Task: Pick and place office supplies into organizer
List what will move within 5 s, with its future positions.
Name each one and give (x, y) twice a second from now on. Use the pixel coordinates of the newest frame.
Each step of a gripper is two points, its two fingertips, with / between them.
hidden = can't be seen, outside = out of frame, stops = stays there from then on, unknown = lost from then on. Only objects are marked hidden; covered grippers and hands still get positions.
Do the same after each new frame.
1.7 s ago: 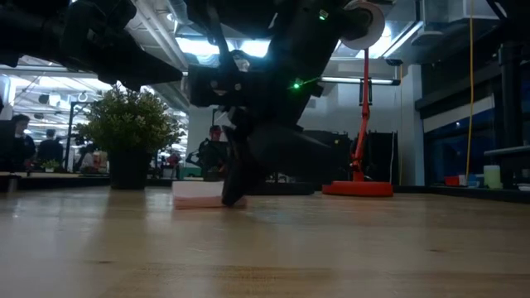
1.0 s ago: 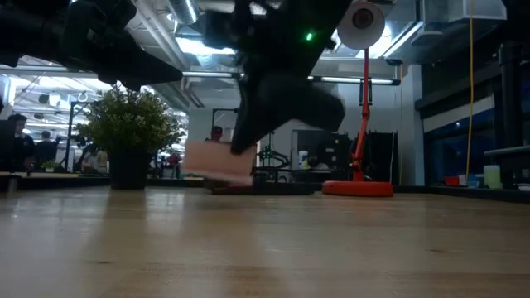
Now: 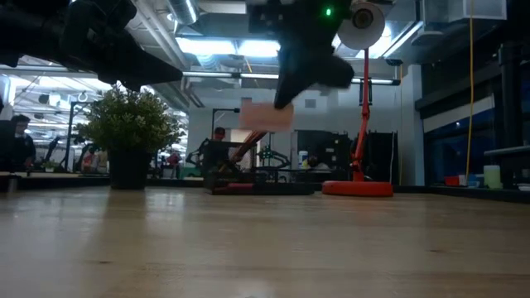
pink sticky note pad: (266, 117) (277, 117) (287, 117) (290, 130) (287, 147) (282, 156) (283, 167) (282, 170) (284, 177) (285, 183) (285, 183)
robot's right gripper: (276, 107)/(276, 107) (293, 86)/(293, 86) (299, 99)/(299, 99) (296, 114)/(296, 114) (291, 136)/(291, 136) (289, 141)/(289, 141) (288, 158)/(288, 158) (287, 158)/(287, 158) (290, 161)/(288, 158) (294, 157)/(290, 154) (285, 105)/(284, 105)

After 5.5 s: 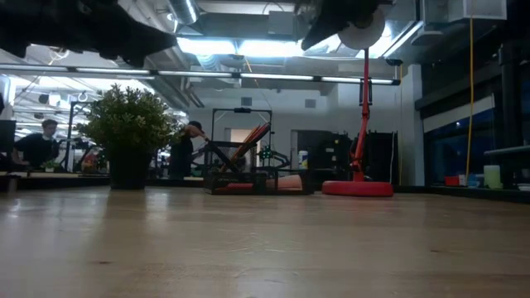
robot's left gripper: (176, 41)/(176, 41) (174, 56)/(174, 56) (160, 58)/(160, 58) (151, 62)/(151, 62) (149, 84)/(149, 84) stops
robot's right gripper: (300, 45)/(300, 45) (294, 61)/(294, 62) (316, 45)/(316, 45) (340, 57)/(340, 57) (376, 62)/(376, 62) (391, 64)/(391, 64) (392, 64)/(391, 65) (398, 62)/(396, 63) (438, 42)/(434, 45) (446, 49)/(442, 51) (447, 49)/(442, 51)

